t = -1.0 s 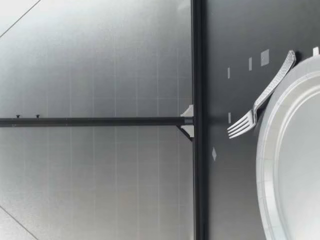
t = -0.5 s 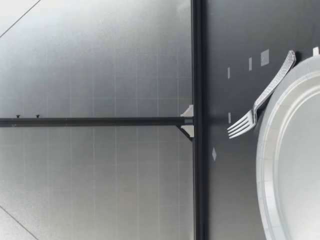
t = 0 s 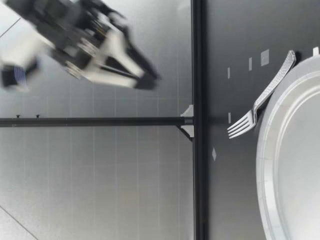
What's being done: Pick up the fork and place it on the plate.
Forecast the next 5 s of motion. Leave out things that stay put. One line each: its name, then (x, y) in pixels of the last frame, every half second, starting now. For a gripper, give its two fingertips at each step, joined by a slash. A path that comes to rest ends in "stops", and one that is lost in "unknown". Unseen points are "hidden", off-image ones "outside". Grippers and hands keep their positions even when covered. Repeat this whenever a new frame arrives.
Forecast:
silver fork: (261, 99) (261, 99) (261, 99) (261, 99) (262, 100) (195, 125) (81, 168) (3, 183) (1, 161) (3, 174) (8, 184)
right gripper: (154, 86)/(160, 78) (223, 100)/(222, 86) (243, 112)/(242, 97) (259, 110)/(256, 97) (264, 107)/(261, 99) (197, 128)/(195, 122) (106, 157)/(105, 151) outside outside outside outside
left gripper: outside outside outside outside outside outside outside (78, 213)/(96, 208) (23, 199)/(54, 183) (23, 184)/(53, 170) (30, 179)/(57, 167)

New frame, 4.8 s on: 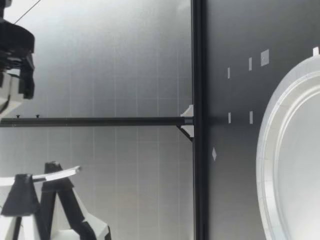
silver fork: (5, 181) (12, 188) (19, 194) (60, 205) (201, 230) hidden hidden hidden hidden hidden hidden
right gripper: outside outside outside outside (5, 87)/(22, 91) (25, 99)/(60, 103) (33, 104)/(67, 106) (33, 104)/(67, 106) (33, 104)/(67, 106) (34, 103)/(67, 106) (44, 91)/(69, 93)
left gripper: (23, 175)/(53, 163) (40, 184)/(63, 174) (57, 193)/(73, 185) (70, 200)/(82, 194) outside outside outside outside outside outside outside

